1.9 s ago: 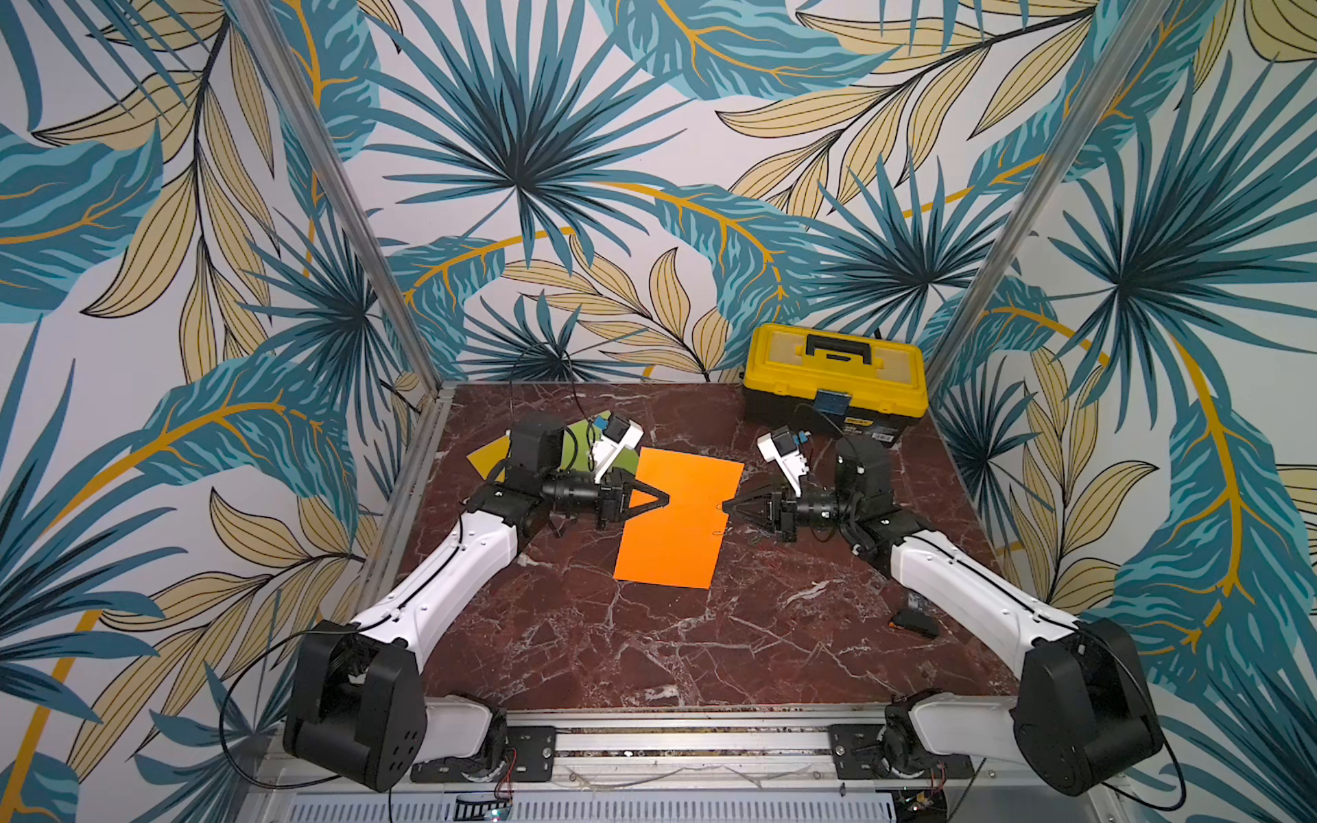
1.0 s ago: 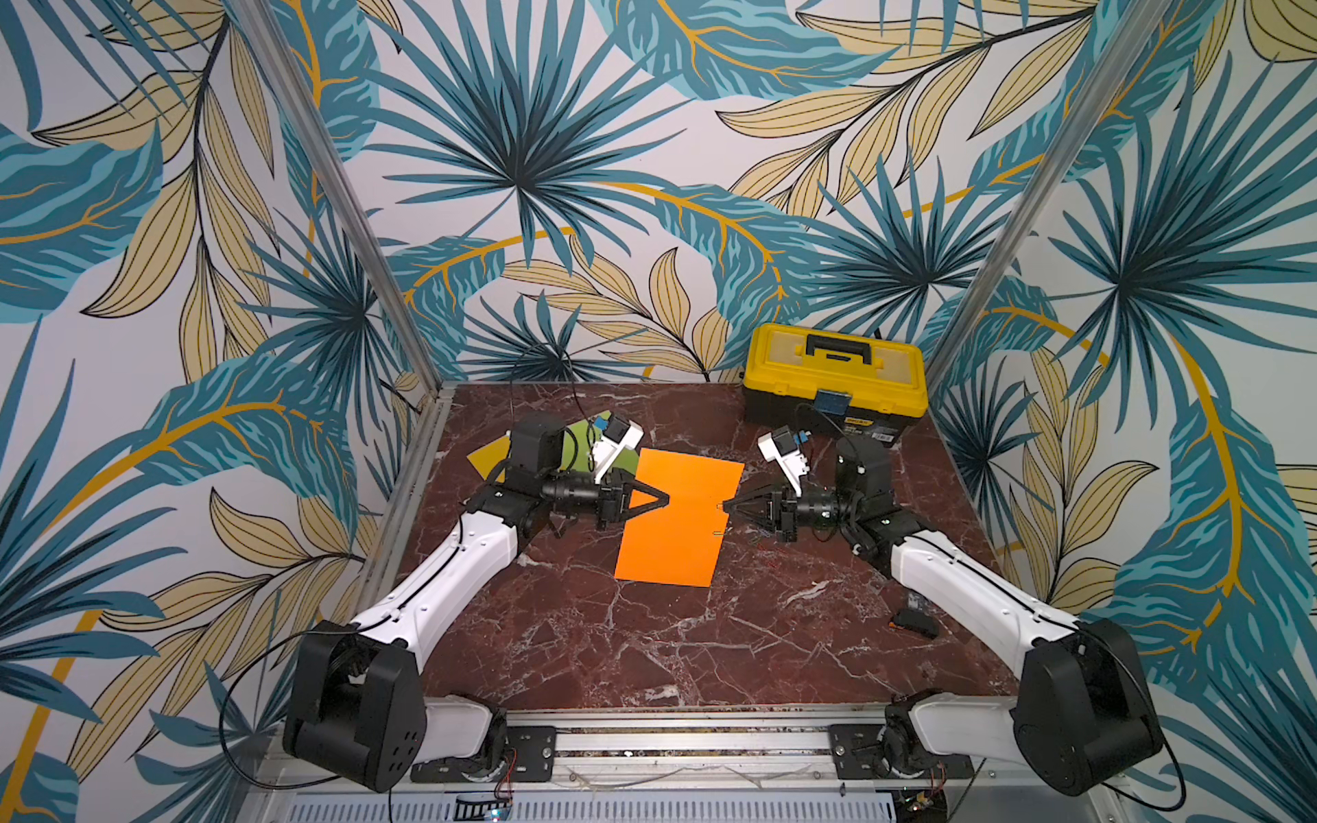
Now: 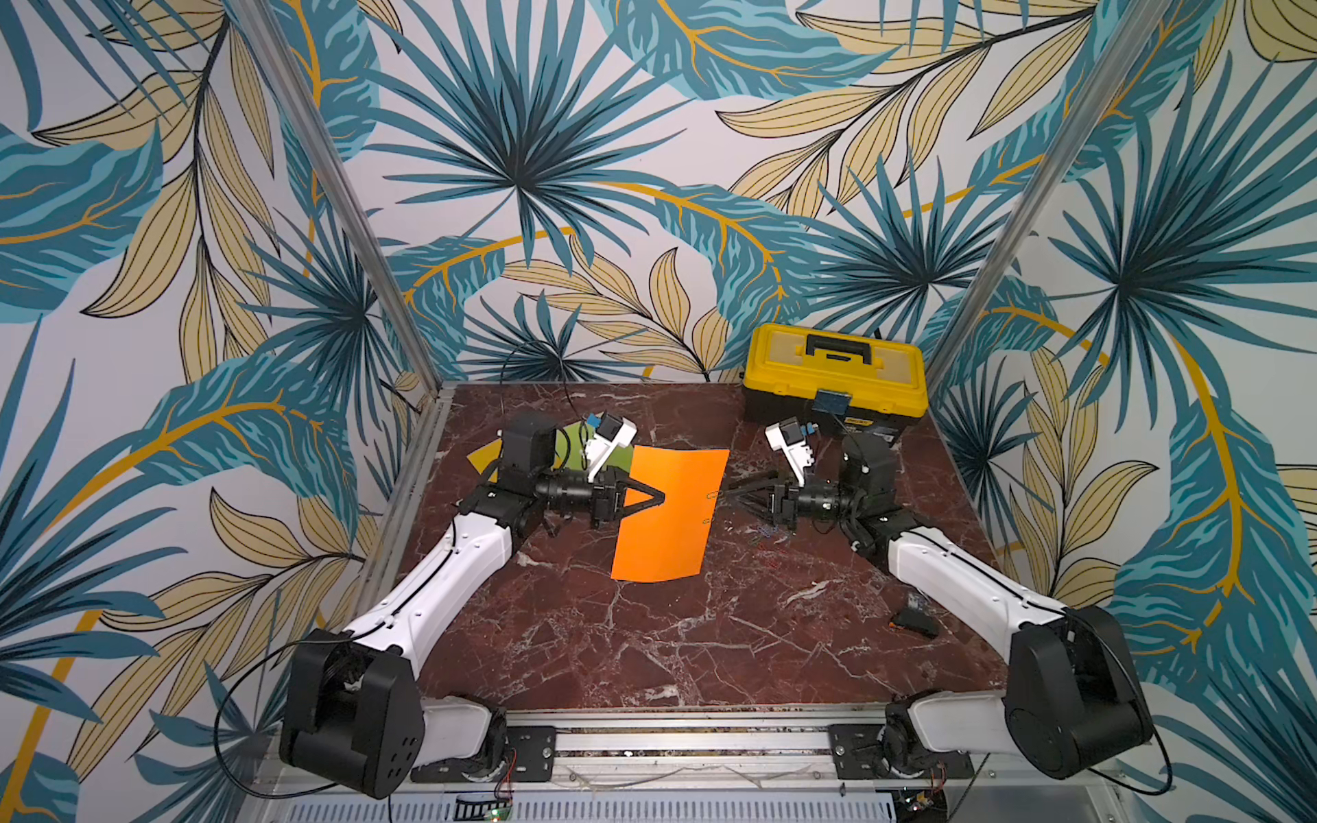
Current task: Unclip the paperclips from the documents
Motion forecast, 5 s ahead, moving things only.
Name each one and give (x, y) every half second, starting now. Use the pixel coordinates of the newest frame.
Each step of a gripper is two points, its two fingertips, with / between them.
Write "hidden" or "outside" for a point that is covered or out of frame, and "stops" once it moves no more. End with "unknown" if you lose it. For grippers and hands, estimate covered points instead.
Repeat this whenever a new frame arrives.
small bluish paperclip: (712, 498) (714, 498) (720, 502) (717, 499) (716, 498) (716, 499) (719, 500) (722, 500) (728, 501) (737, 510) (745, 521)
robot's right gripper: (728, 497)/(731, 488) (718, 501)/(718, 490) (723, 504)/(723, 498) (723, 510)/(723, 505) (726, 504)/(727, 499) (727, 497)/(727, 497) (727, 499)/(727, 499) (729, 497)/(729, 497) (734, 495)/(734, 495) (736, 515)/(736, 515) (744, 520)/(744, 520)

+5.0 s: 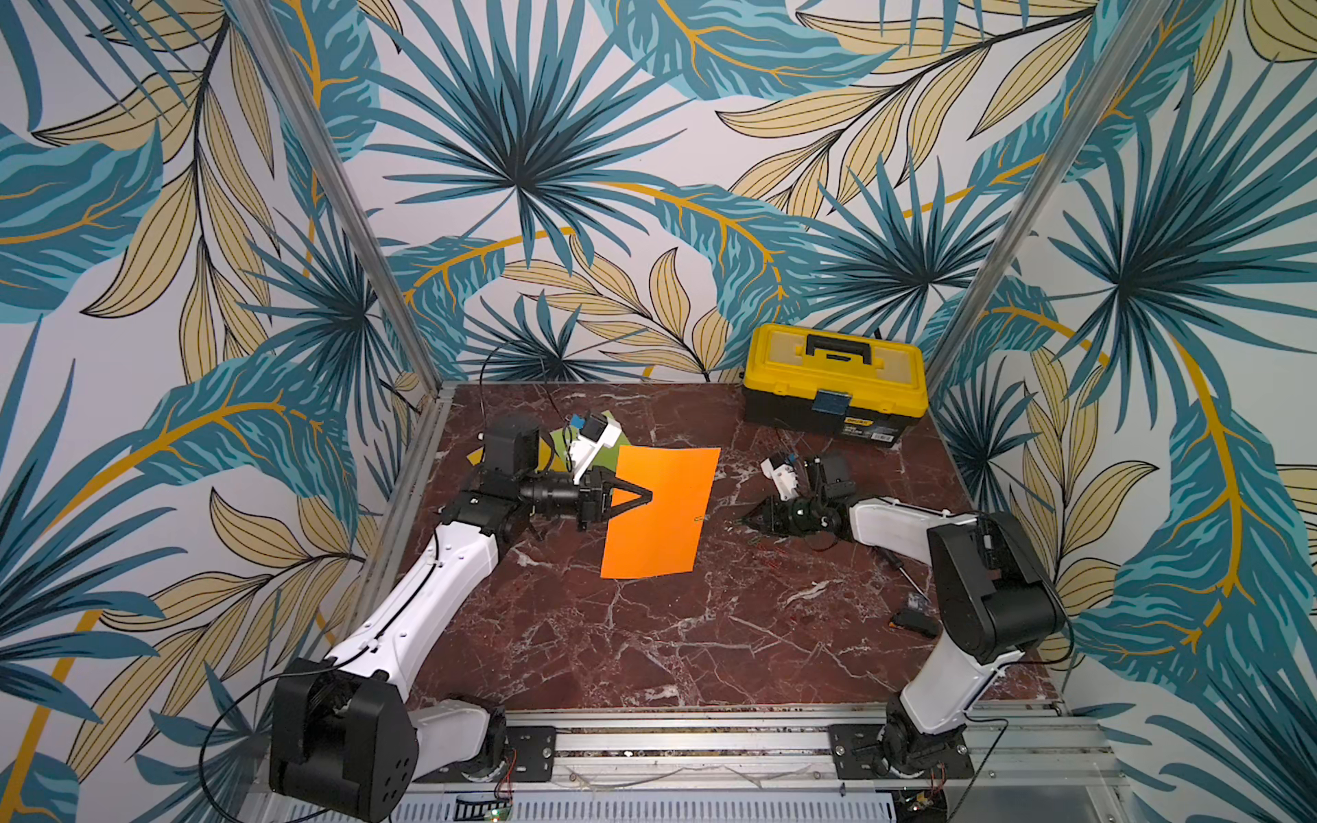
orange paper sheet: (658, 510) (658, 510) (658, 510) (658, 510) (679, 508) (696, 504) stops
small green paperclip: (698, 518) (698, 518) (698, 518) (698, 518) (718, 523) (733, 516) (736, 513) (737, 511) stops
robot's left gripper: (649, 496)/(649, 496) (649, 495)/(649, 495) (649, 495)/(649, 495) (650, 496)/(650, 496) (673, 494)/(673, 494) (687, 490)/(687, 490) (687, 491)/(687, 491) (684, 491)/(684, 491) (682, 491)/(683, 494) (677, 502)/(678, 506) (678, 504)/(678, 504)
robot's right gripper: (744, 520)/(744, 520) (750, 528)/(750, 528) (753, 529)/(757, 530) (748, 516)/(761, 516) (745, 511)/(753, 496) (739, 509)/(742, 490) (730, 508)/(728, 494) (730, 501)/(730, 501) (729, 497)/(729, 497) stops

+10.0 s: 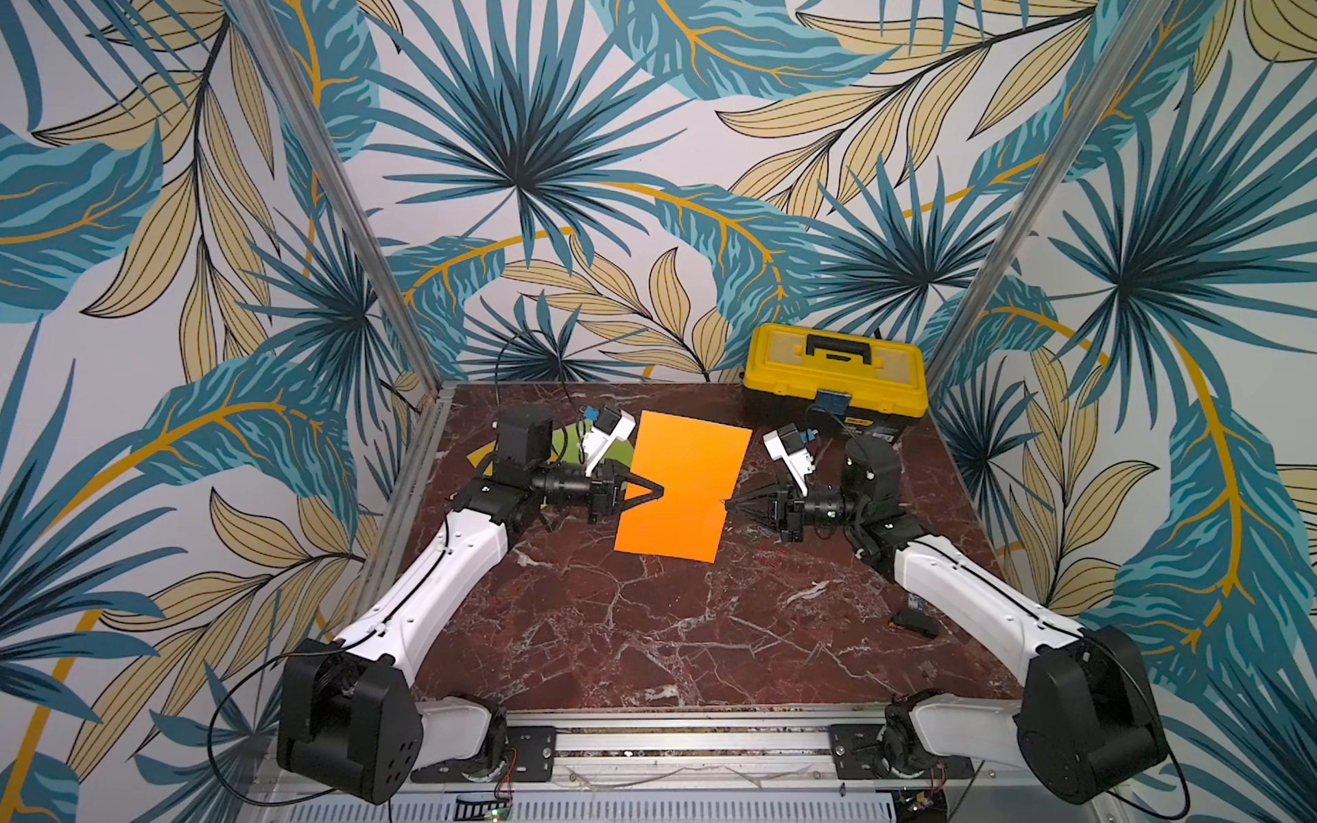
orange paper sheet: (681, 486) (677, 481) (673, 480) (665, 484) (666, 484) (667, 484) (666, 483) (653, 486) (636, 490) (613, 506) (597, 527)
small green paperclip: (728, 502) (728, 502) (728, 503) (733, 512) (743, 544) (751, 566) stops
robot's left gripper: (660, 490)/(660, 490) (655, 487)/(655, 487) (655, 486)/(655, 486) (652, 492)/(652, 492) (652, 493)/(652, 493) (651, 493)/(651, 493) (651, 492)/(651, 492) (647, 491)/(647, 491) (632, 493)/(633, 493) (607, 506)/(607, 506) (584, 529)/(584, 529)
robot's right gripper: (728, 505)/(728, 504) (729, 505)/(729, 505) (730, 507)/(730, 506) (735, 513)/(735, 513) (744, 559)/(744, 559) (754, 568)/(754, 568) (756, 568)/(761, 570) (759, 561)/(769, 562) (758, 550)/(776, 551) stops

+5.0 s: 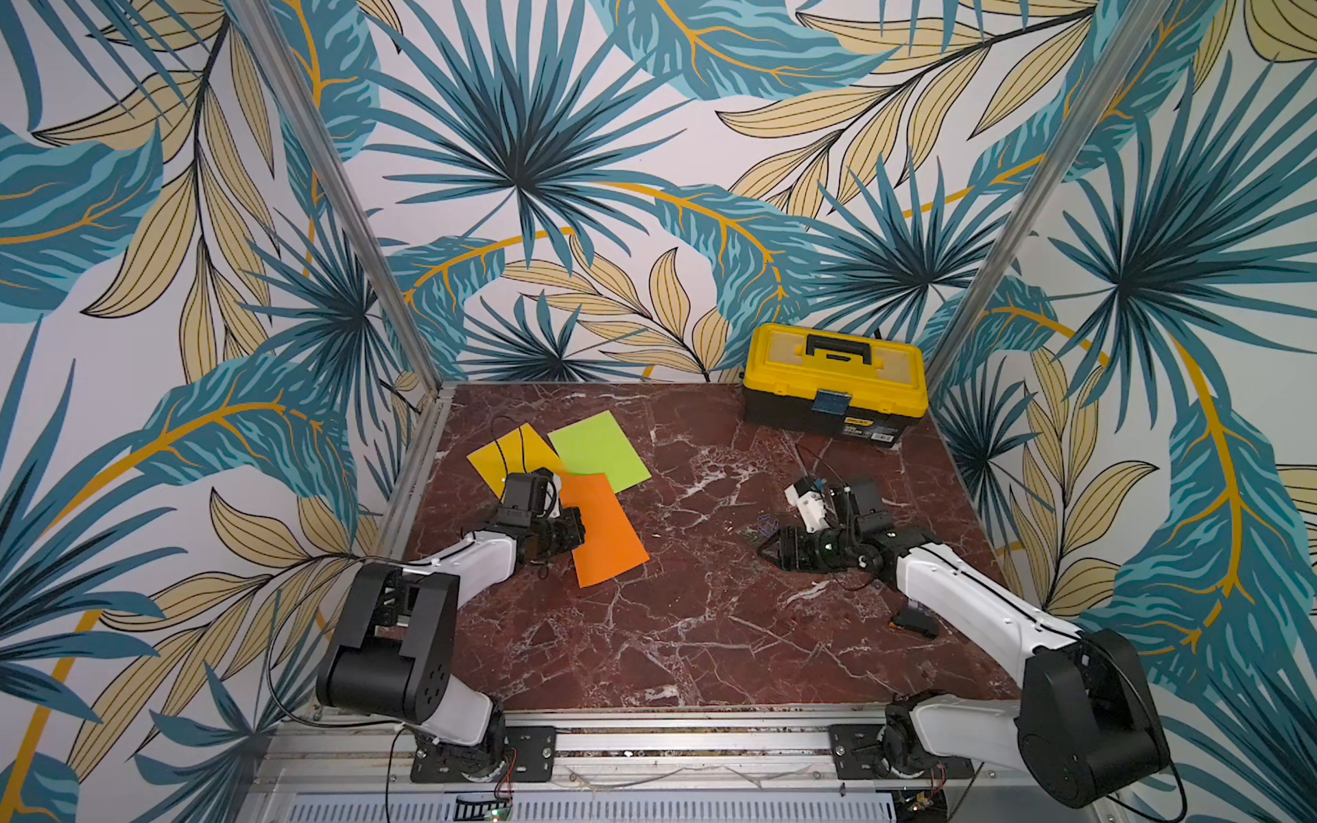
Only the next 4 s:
robot's left gripper: (584, 529)/(584, 529) (558, 543)/(579, 534) (542, 526)/(572, 515) (532, 503)/(570, 499) (515, 483)/(559, 483) (500, 486)/(543, 486) stops
robot's right gripper: (759, 552)/(777, 553) (758, 548)/(776, 549) (758, 540)/(781, 539) (771, 516)/(809, 512) (819, 495)/(870, 497) (841, 486)/(894, 492) (839, 487)/(892, 492) stops

